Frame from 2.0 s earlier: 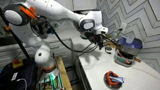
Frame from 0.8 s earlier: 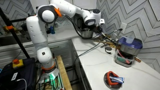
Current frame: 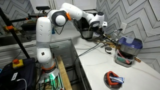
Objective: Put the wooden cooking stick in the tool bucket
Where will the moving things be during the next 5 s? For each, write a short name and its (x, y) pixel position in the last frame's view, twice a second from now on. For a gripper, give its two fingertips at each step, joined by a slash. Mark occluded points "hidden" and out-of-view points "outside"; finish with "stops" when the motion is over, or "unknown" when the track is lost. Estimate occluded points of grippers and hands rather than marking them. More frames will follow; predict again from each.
gripper: (101, 35)/(97, 32) (99, 36)/(96, 33) (100, 37)/(97, 33) (101, 37)/(98, 34) (101, 37)/(98, 35) (100, 37)/(99, 36) (100, 38)/(100, 38) (102, 36)/(99, 35) (101, 36)/(97, 35) (101, 37)/(98, 36) (100, 37)/(99, 37)

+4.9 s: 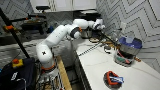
wooden cooking stick: (99, 39) (99, 37) (99, 33) (98, 29) (97, 24) (96, 20) (95, 16) (94, 14) (93, 12) stops
gripper: (100, 37)/(99, 37) (100, 35)/(100, 35) (99, 34)/(98, 34) (97, 33)/(97, 33) (101, 26)/(101, 26) (96, 20)/(95, 20) (95, 19)/(95, 19) (94, 19)/(94, 19) (93, 13)/(93, 13) (95, 12)/(94, 12) (93, 12)/(93, 12)

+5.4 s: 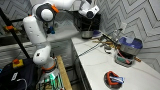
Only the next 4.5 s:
wooden cooking stick: (93, 12) (91, 13) (87, 16) (85, 19) hidden hidden hidden hidden hidden hidden
gripper: (93, 12)/(93, 12) (90, 11)/(90, 11) (85, 17)/(85, 17) (87, 19)/(87, 19) (87, 21)/(86, 21) (87, 22)/(86, 22) (86, 24)/(86, 24) (87, 26)/(86, 26) (87, 27)/(86, 27) (89, 26)/(85, 25)

